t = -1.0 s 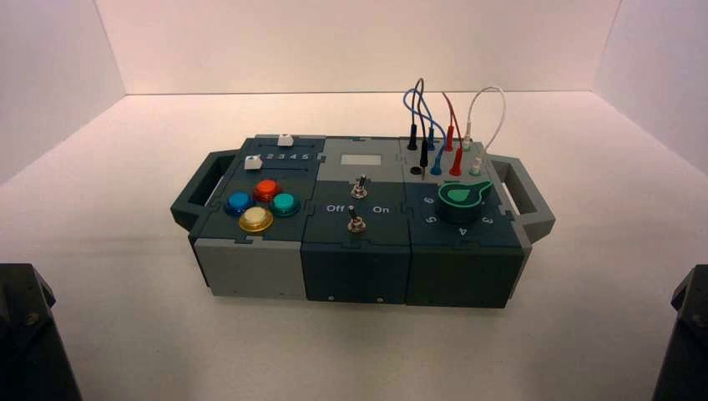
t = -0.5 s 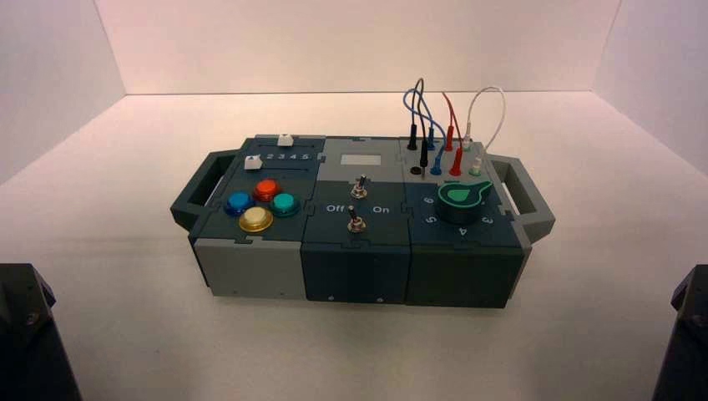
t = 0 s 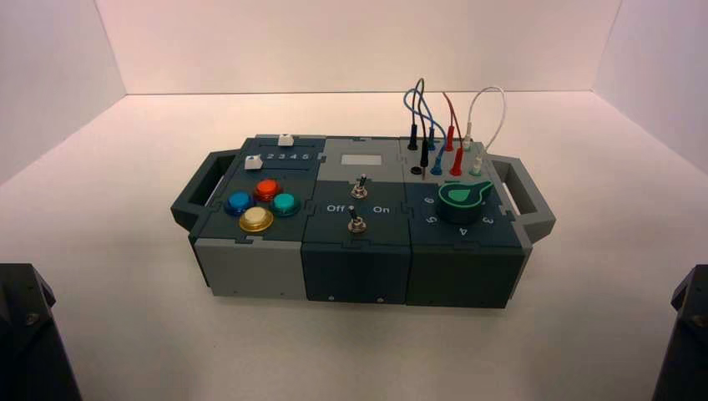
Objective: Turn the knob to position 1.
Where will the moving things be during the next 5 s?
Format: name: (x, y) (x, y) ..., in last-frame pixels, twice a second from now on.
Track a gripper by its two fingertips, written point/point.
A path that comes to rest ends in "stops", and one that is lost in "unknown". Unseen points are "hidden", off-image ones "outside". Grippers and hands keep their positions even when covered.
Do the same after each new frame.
robot's left gripper: outside outside outside outside (324, 21)/(324, 21) (322, 36)/(322, 36) (315, 42)/(315, 42) (313, 45)/(313, 45) stops
robot's right gripper: outside outside outside (566, 62)/(567, 62) (571, 123)/(571, 124) (555, 158)/(555, 158) (540, 191)/(540, 191) (520, 193)/(521, 193) (499, 192)/(499, 192) (482, 186)/(482, 186) (475, 180)/(476, 180)

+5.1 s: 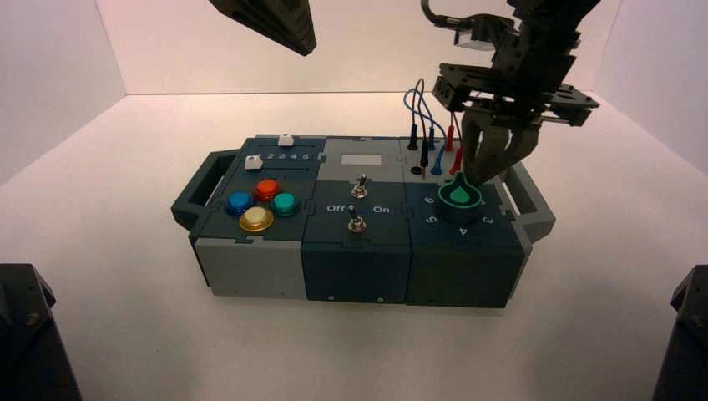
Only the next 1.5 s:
robot's right gripper: (471, 182)/(471, 182) (466, 179)/(466, 179) (477, 138)/(477, 138) (494, 102)/(494, 102)

